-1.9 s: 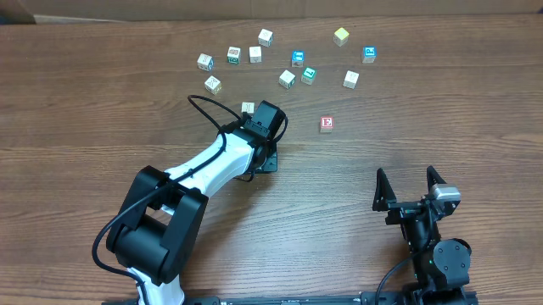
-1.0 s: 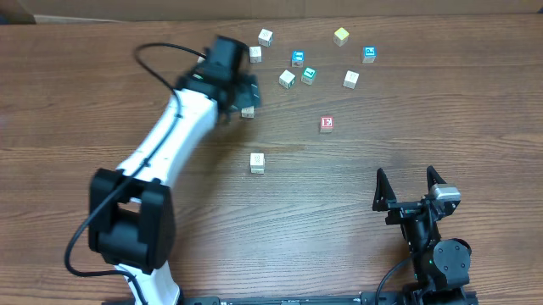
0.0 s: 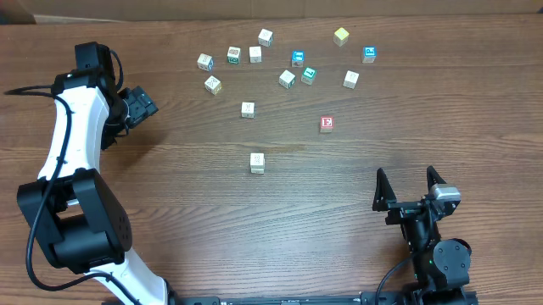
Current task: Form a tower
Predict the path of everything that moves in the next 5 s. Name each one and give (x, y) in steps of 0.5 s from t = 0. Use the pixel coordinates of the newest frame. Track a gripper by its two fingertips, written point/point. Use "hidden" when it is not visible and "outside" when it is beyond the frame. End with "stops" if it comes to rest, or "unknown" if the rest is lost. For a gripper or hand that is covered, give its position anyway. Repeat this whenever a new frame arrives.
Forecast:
red letter E block: (327, 125) (327, 125) (327, 125) (327, 125) (327, 125) (327, 125) (327, 125) (327, 125) (327, 125) (325, 117) (318, 117)
robot's right gripper: (381, 170)/(424, 167) (391, 166)/(438, 165) (430, 81)/(492, 83) (378, 26)/(431, 27) (342, 79)/(369, 81) (319, 109)/(343, 110) (312, 123)/(337, 124) (321, 124)/(337, 124) (324, 123)/(335, 123) (331, 126)/(338, 126) (312, 108)/(320, 108)

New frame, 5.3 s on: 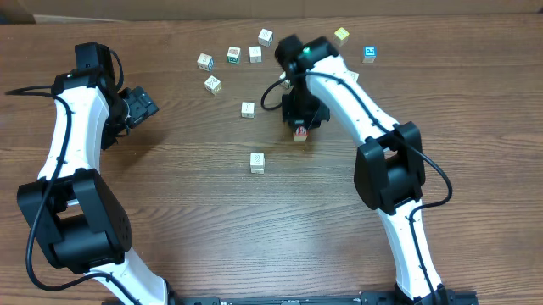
red letter E block: (300, 134) (298, 141) (298, 141) (298, 141) (300, 142) (296, 142) (264, 139) (249, 140) (260, 147) hidden hidden
robot's right gripper: (298, 131)/(305, 131) (289, 143)/(315, 142) (291, 144)/(315, 144) (293, 140)/(310, 141) (293, 141)/(306, 141) (298, 134)/(307, 133) (261, 125)/(269, 126) (248, 139)/(256, 140) (270, 142)/(278, 142) (263, 147)/(271, 148) (262, 150)/(271, 151)

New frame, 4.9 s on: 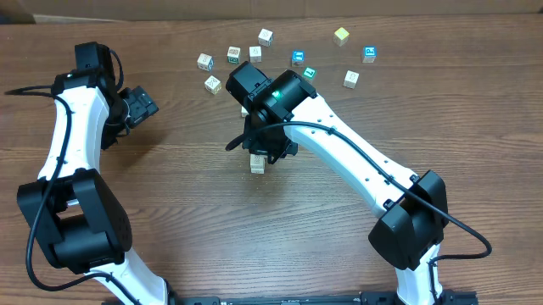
robot's right gripper: (263, 150)/(272, 151) (257, 156)/(265, 156) (257, 153)/(267, 153) (257, 157)/(266, 156) (257, 158)/(266, 157) (253, 158)/(269, 157) (252, 159)/(270, 158) (255, 158)/(265, 158) (255, 158)/(265, 158) (256, 158)/(264, 158) (242, 157)/(281, 157)

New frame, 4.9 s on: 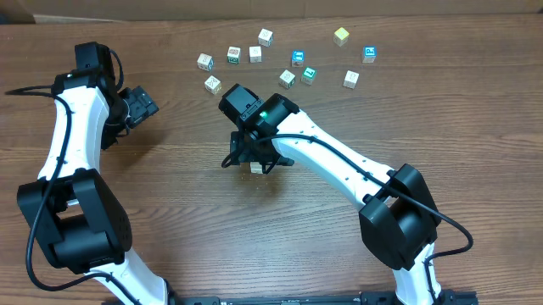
robot's right gripper: (243, 158)/(279, 157) (242, 126)/(282, 134) (244, 144)/(284, 153) (248, 157)/(283, 162) (237, 155)/(276, 154) (243, 157)/(272, 157) (251, 163)/(274, 163) (254, 165)/(273, 165) (255, 165)/(271, 165) (255, 164)/(266, 164) (252, 164)/(271, 165)

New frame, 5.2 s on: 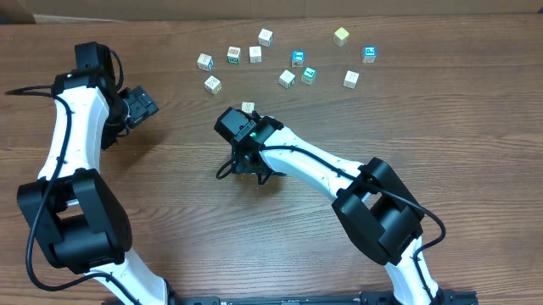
green-topped letter block: (309, 75) (309, 75) hidden (309, 75) (309, 75) hidden hidden (318, 85) (319, 85) (323, 89) (323, 93)
robot's right gripper: (246, 164)/(277, 165) (238, 126)/(278, 128) (281, 91)/(319, 95) (316, 58)/(319, 59) (312, 39)/(325, 41) (307, 69)/(318, 69) (318, 107)/(333, 106) (311, 71)/(336, 71) (309, 75)/(337, 73) (318, 83)/(326, 82) (321, 87)/(329, 87)

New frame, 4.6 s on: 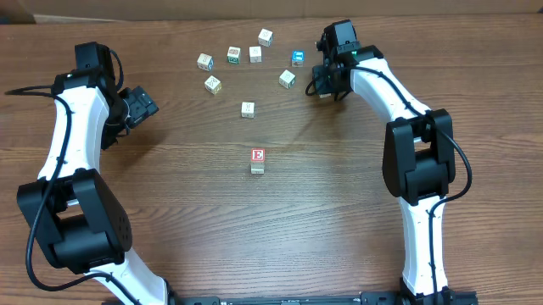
green-topped letter block: (324, 91) (323, 94) (309, 127) (311, 125) (311, 121) (307, 123) (305, 125) hidden hidden hidden (311, 125)
robot's right gripper: (319, 87)/(327, 86) (319, 88)/(327, 87) (304, 121)/(313, 121) (307, 118)/(316, 117) (307, 112)/(315, 112) (300, 113)/(322, 112) (301, 123)/(321, 122) (308, 128)/(324, 127) (305, 121)/(322, 121) stops

